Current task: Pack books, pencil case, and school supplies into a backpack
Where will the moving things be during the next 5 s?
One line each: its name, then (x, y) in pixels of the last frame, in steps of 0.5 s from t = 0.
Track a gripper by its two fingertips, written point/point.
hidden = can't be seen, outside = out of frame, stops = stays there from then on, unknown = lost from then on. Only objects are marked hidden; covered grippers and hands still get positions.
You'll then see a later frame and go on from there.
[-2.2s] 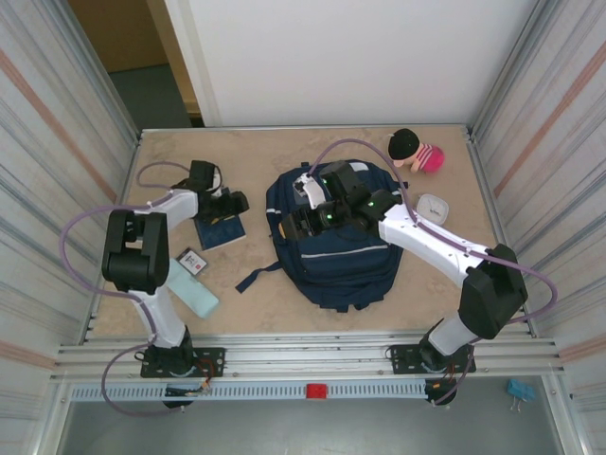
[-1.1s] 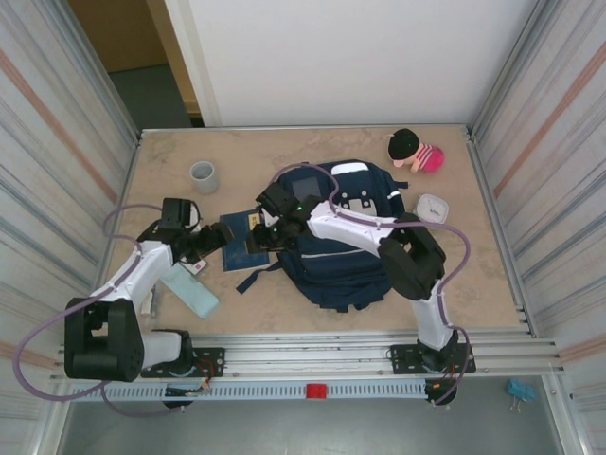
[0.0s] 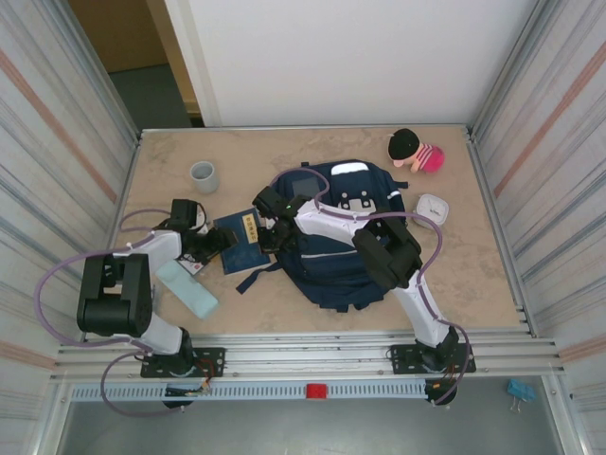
blue book with yellow title label: (241, 241) (241, 234) (240, 233) (262, 214) (285, 195) (300, 178) (306, 169) (335, 159) (310, 226) (312, 237) (311, 216)
robot's left gripper: (220, 252)/(234, 242) (231, 246)/(242, 238) (237, 246)/(240, 244) (237, 207)/(240, 208) (277, 205)/(279, 207) (289, 200)/(291, 202) (296, 190)/(297, 192) (282, 182)/(294, 198) (272, 202)/(285, 236) (296, 230)/(298, 241) (276, 218)/(277, 221)
robot's right gripper: (267, 250)/(270, 250) (266, 250)/(268, 250) (266, 249)/(272, 249) (287, 184)/(296, 184) (333, 162)/(340, 161) (335, 174)/(339, 168) (324, 190)/(324, 181) (343, 179)/(344, 178) (342, 232)/(343, 229) (336, 244)/(336, 240) (350, 233)/(356, 210)

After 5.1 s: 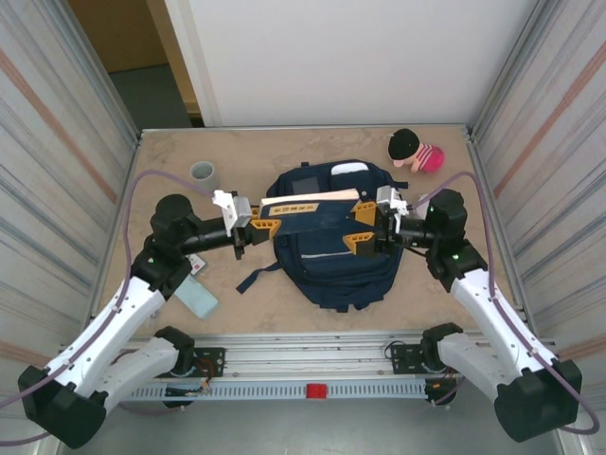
blue book with yellow title label: (311, 211) (312, 197) (318, 218) (319, 219) (320, 217) (355, 182) (384, 179) (408, 196) (413, 201) (416, 200) (390, 215)
navy blue backpack: (336, 234) (336, 234) (336, 234) (336, 234) (336, 234) (336, 234) (336, 234) (336, 234) (329, 227) (303, 226) (298, 225)
robot's left gripper: (279, 216)/(279, 219) (285, 207)/(285, 211) (286, 219)/(287, 223) (289, 220)/(289, 223) (289, 216)/(289, 219) (275, 191)/(289, 217) (332, 226)/(338, 255) (360, 242)/(364, 270) (353, 249)/(354, 249) (331, 235)/(331, 235) (322, 201)/(322, 202)
robot's right gripper: (344, 235)/(349, 213) (338, 215)/(341, 197) (350, 227)/(357, 199) (344, 240)/(345, 214) (341, 227)/(341, 211) (373, 183)/(375, 181) (406, 185)/(409, 186) (424, 201)/(427, 202) (424, 203)/(426, 205) (423, 199)/(425, 200) (427, 216)/(429, 218)

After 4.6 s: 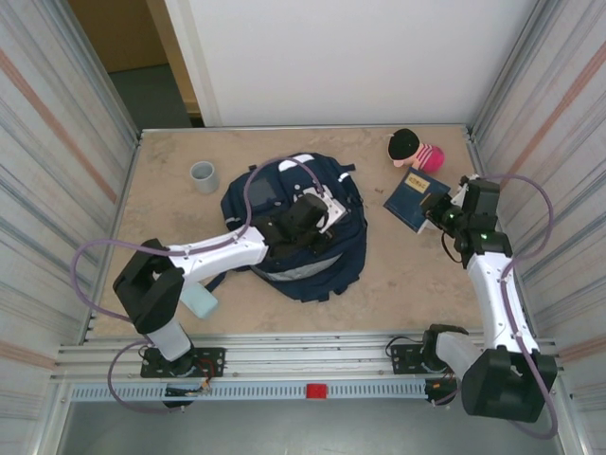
blue book with yellow title label: (417, 200) (383, 219) (349, 238) (322, 225) (307, 211) hidden hidden (299, 216) hidden hidden hidden
robot's left gripper: (326, 227)/(327, 228) (320, 198)/(320, 198) (315, 189)/(316, 190) (313, 184)/(313, 184) (315, 181)/(316, 181) (314, 179)/(315, 179) (313, 178)/(314, 178) (314, 184)/(314, 184) (322, 224)/(336, 236) (265, 218)/(287, 222) (248, 233)/(269, 232)
robot's right gripper: (429, 201)/(431, 203) (412, 220)/(414, 222) (367, 239)/(369, 241) (346, 221)/(347, 224) (327, 209)/(328, 211) (308, 210)/(310, 214) (313, 218)/(322, 233) (351, 219)/(364, 231) (357, 226)/(378, 223) (330, 276)/(338, 250) (321, 290)/(324, 268)

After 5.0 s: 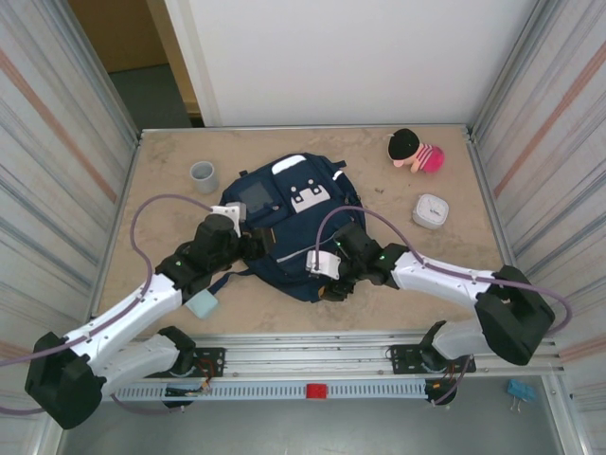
navy blue backpack: (296, 227) (297, 214) (299, 205) (299, 204) (299, 203) (297, 204) (294, 207) (297, 208) (303, 213) (309, 214) (315, 214)
robot's left gripper: (248, 233)/(269, 232) (231, 234)/(251, 229) (240, 242)/(257, 240) (251, 229)/(259, 233) (260, 235)/(261, 235) (267, 239)/(268, 240) (294, 241)/(295, 241) (290, 226)/(302, 241) (276, 234)/(286, 259) (291, 231)/(298, 255) (300, 241)/(302, 249)
robot's right gripper: (322, 290)/(324, 267) (331, 246)/(331, 245) (333, 219)/(333, 218) (335, 218)/(336, 217) (338, 214)/(339, 213) (337, 218)/(337, 217) (328, 230)/(328, 229) (334, 233)/(334, 232) (341, 239)/(341, 238) (343, 245)/(343, 244) (343, 244)/(343, 243)

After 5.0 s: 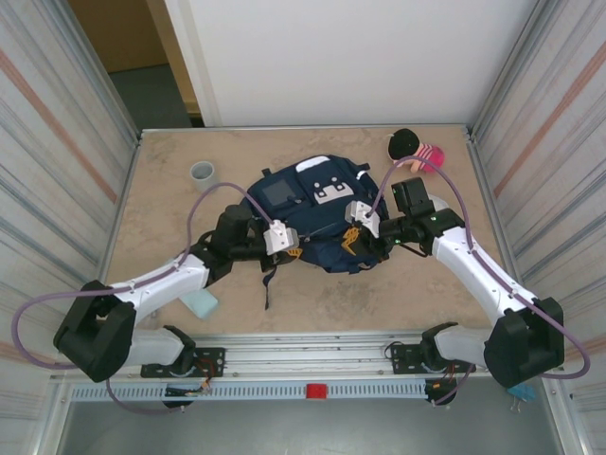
navy blue backpack: (315, 214) (318, 220) (318, 221) (318, 221) (318, 221) (313, 219) (306, 220) (300, 219) (297, 219) (295, 221) (294, 223)
robot's left gripper: (300, 241)/(302, 249) (306, 252)/(306, 254) (307, 255)/(307, 257) (306, 256)/(306, 258) (305, 253)/(305, 255) (289, 248)/(290, 250) (282, 237)/(295, 258) (310, 238)/(315, 247) (288, 237)/(288, 238) (272, 233)/(283, 249) (308, 216)/(319, 234)
robot's right gripper: (343, 244)/(343, 243) (325, 246)/(339, 236) (311, 246)/(331, 250) (313, 251)/(323, 251) (336, 238)/(337, 239) (356, 224)/(356, 224) (332, 223)/(332, 223) (318, 220)/(319, 219) (343, 206)/(344, 206) (347, 199)/(348, 200) (333, 201)/(334, 201)

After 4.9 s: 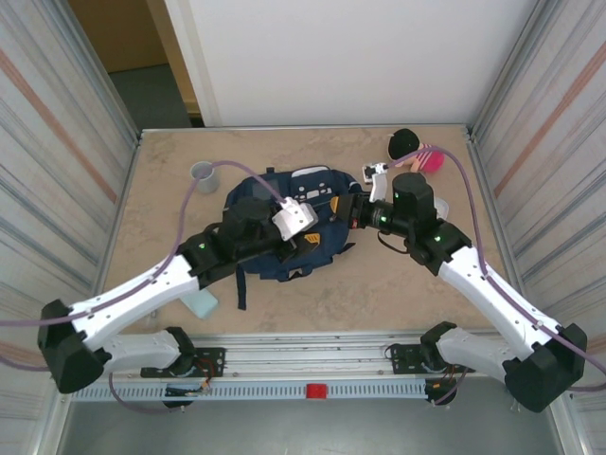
navy blue backpack: (294, 223) (296, 224) (297, 225) (294, 241) (294, 245) (296, 244) (304, 241) (304, 241) (304, 239) (302, 232) (302, 222)
robot's left gripper: (304, 212)/(316, 233) (313, 224)/(313, 225) (298, 228)/(298, 229) (284, 196)/(302, 220) (237, 233)/(263, 234) (250, 256)/(271, 250) (266, 229)/(295, 238) (316, 240)/(325, 272) (326, 250)/(328, 271) (317, 227)/(317, 228) (315, 199)/(316, 200)
robot's right gripper: (334, 199)/(335, 199) (353, 195)/(353, 195) (371, 189)/(372, 190) (389, 167)/(403, 176) (350, 223)/(365, 230) (339, 239)/(354, 248) (354, 218)/(369, 227) (369, 224)/(385, 232) (370, 229)/(386, 236) (369, 227)/(385, 229) (338, 243)/(355, 248)

